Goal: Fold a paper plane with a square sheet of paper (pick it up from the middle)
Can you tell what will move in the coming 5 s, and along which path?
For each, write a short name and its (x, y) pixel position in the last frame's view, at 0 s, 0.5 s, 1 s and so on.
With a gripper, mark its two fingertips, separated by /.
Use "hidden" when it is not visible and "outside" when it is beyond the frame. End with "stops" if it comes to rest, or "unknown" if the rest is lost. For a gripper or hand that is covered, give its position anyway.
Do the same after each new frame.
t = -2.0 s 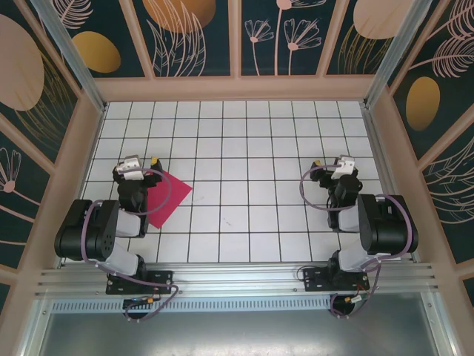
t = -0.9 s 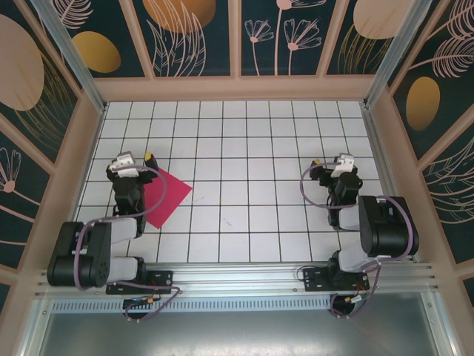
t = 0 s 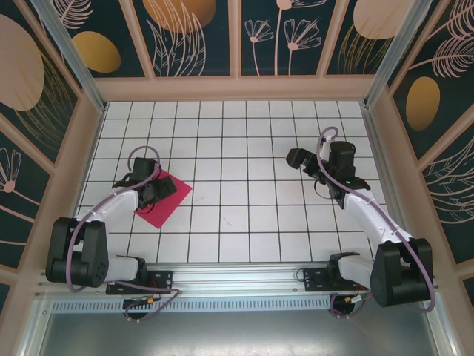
red square paper sheet: (157, 196) (173, 196) (221, 188) (221, 188) (221, 188) (237, 193) (239, 193) (239, 193) (239, 193) (239, 192) (235, 190)
robot's left gripper: (151, 198)/(170, 188) (174, 207)/(190, 197) (244, 195)/(260, 187) (182, 172)/(199, 160) (160, 177)/(180, 164) (163, 180)/(182, 168) (163, 181)/(183, 169) (151, 184)/(172, 172) stops
robot's right gripper: (290, 154)/(309, 162) (285, 161)/(304, 170) (283, 171)/(299, 179) (244, 188)/(257, 192) (203, 203)/(216, 203) (233, 209)/(247, 208) (235, 185)/(254, 185) (231, 190)/(252, 191) (230, 191)/(250, 192) (232, 191)/(249, 191) (231, 189)/(244, 189)

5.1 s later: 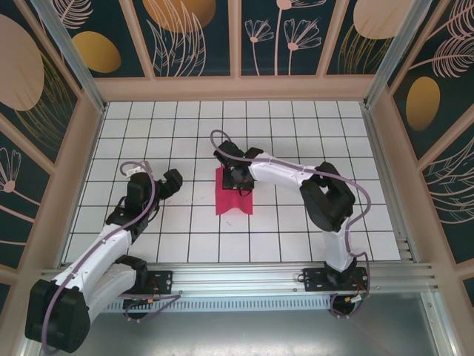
red square paper sheet: (234, 189) (234, 183) (245, 185) (253, 188) (257, 192) stops
robot's left gripper: (154, 185)/(175, 174) (163, 187)/(183, 176) (184, 185)/(200, 176) (205, 186)/(218, 180) (224, 185)/(234, 181) (236, 187)/(243, 184) (236, 187)/(244, 183) (237, 186)/(244, 183) (237, 186)/(244, 183) (234, 185)/(241, 181) (232, 183)/(240, 179)
robot's right gripper: (229, 185)/(241, 185) (230, 179)/(240, 181) (252, 186)/(264, 192) (258, 185)/(270, 190) (266, 191)/(280, 194) (262, 192)/(277, 193) (263, 193)/(278, 194) (264, 193)/(279, 194) stops

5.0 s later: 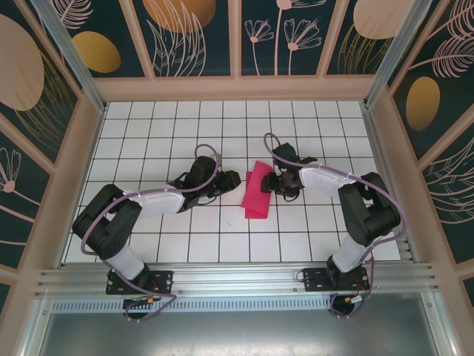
robot's left gripper: (232, 183)/(240, 179) (232, 183)/(240, 179) (233, 183)/(241, 180) (234, 184)/(242, 181) (239, 184)/(244, 182) (248, 185)/(251, 184) (249, 190)/(251, 190) stops
robot's right gripper: (266, 189)/(280, 192) (263, 192)/(278, 194) (264, 193)/(278, 194) (263, 193)/(278, 194) (264, 193)/(278, 194) (264, 193)/(278, 194) (264, 193)/(278, 194) (262, 192)/(277, 193) (259, 182)/(263, 183) (264, 195)/(267, 196) (265, 196)/(268, 197)

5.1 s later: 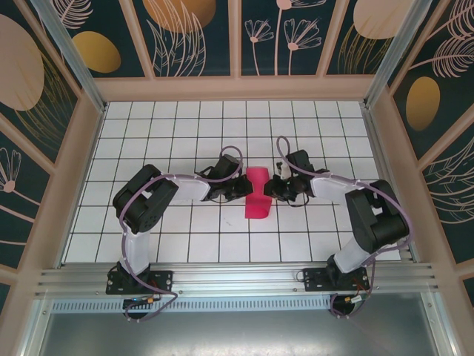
robot's right gripper: (264, 193)/(267, 194) (265, 206)/(268, 207) (264, 203)/(267, 205) (261, 212)/(264, 214) (262, 211)/(265, 213) (262, 202)/(265, 204) (264, 193)/(267, 195) (264, 188)/(267, 190) (264, 188)/(267, 189) (263, 180)/(266, 182) (265, 181)/(268, 183)

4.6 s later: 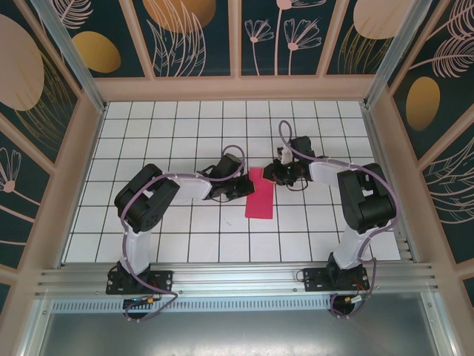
robot's right gripper: (263, 177)/(266, 178) (265, 181)/(268, 182) (264, 171)/(267, 173) (266, 174)/(269, 176) (266, 167)/(269, 168) (267, 170)/(270, 172) (268, 170)/(271, 172) (269, 166)/(272, 168) (269, 171)/(272, 173) (269, 171)/(273, 173) (266, 189)/(270, 191)

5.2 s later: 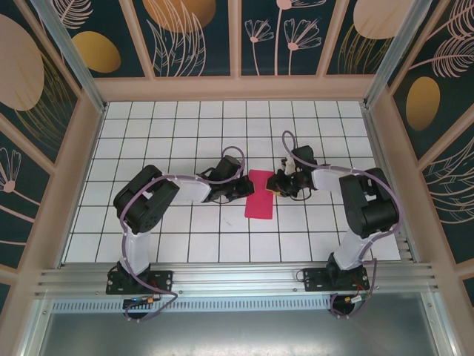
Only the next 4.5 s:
robot's left gripper: (251, 191)/(253, 190) (251, 191)/(253, 191) (251, 191)/(253, 191) (245, 191)/(250, 190) (233, 190)/(243, 187) (236, 190)/(245, 186) (236, 193)/(245, 189) (236, 195)/(246, 191) (239, 195)/(248, 191) (242, 197)/(250, 193)
robot's right gripper: (266, 188)/(270, 190) (263, 205)/(267, 207) (262, 209)/(266, 211) (265, 197)/(271, 200) (269, 188)/(277, 191) (266, 192)/(273, 195) (265, 188)/(272, 192) (265, 193)/(272, 196) stops

